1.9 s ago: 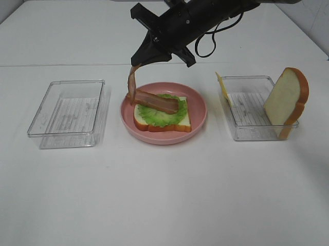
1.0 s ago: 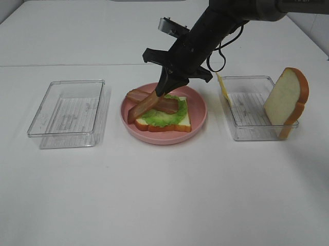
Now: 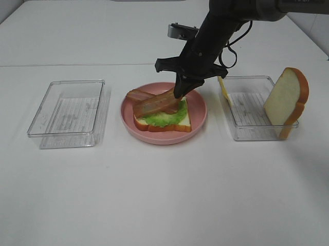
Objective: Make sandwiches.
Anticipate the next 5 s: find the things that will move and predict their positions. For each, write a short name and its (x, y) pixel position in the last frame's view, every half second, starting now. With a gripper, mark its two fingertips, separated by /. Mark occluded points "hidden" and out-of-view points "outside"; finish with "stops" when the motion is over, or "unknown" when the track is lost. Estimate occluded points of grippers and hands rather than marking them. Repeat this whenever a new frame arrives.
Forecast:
bacon strip: (156, 103) (153, 109) stops
yellow cheese slice: (224, 90) (224, 90) (224, 90) (224, 90) (224, 90) (224, 90) (226, 90) (223, 80) (196, 55) (166, 59) (152, 77)
black robot gripper: (174, 96)/(177, 98) (163, 94)/(194, 95) (190, 77)/(224, 74) (214, 68)/(249, 64) (207, 81)/(240, 79) (211, 87)/(237, 85) (220, 86)/(232, 85) (222, 76)/(225, 76) (196, 47)/(199, 49) (167, 50)/(169, 52) (154, 69)/(156, 71)

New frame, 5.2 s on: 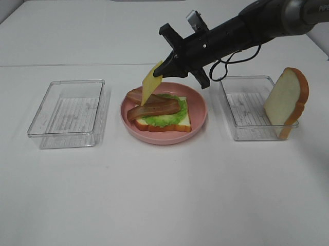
yellow cheese slice: (152, 83) (151, 97) (155, 104) (157, 108) stops
white bread slice: (286, 103) (286, 103) (286, 103) (286, 103) (286, 103) (286, 103) (286, 103) (286, 103) (284, 83) (282, 60) (280, 37)
black robot gripper: (153, 75)/(156, 77) (154, 89)/(157, 92) (157, 93)/(168, 100) (170, 80)/(199, 90) (207, 54)/(250, 56) (262, 47)/(310, 50) (269, 81)/(315, 87) (265, 96)/(306, 102) (270, 76)/(302, 82) (275, 53)/(297, 59) (280, 30)/(293, 37)

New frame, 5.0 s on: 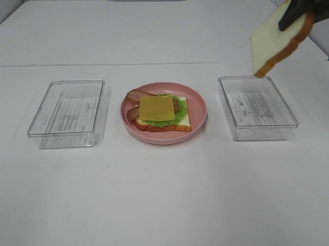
white bread slice: (280, 37) (200, 51) (161, 71) (156, 85) (159, 95) (161, 102) stops
black robot gripper: (280, 30)/(293, 37) (204, 43)/(217, 52) (166, 64)/(177, 74) (158, 77)/(173, 88) (159, 86)/(179, 100) (168, 87)/(194, 101) (190, 75)/(221, 87) (228, 56)/(269, 60) (272, 60)/(319, 64) outside outside

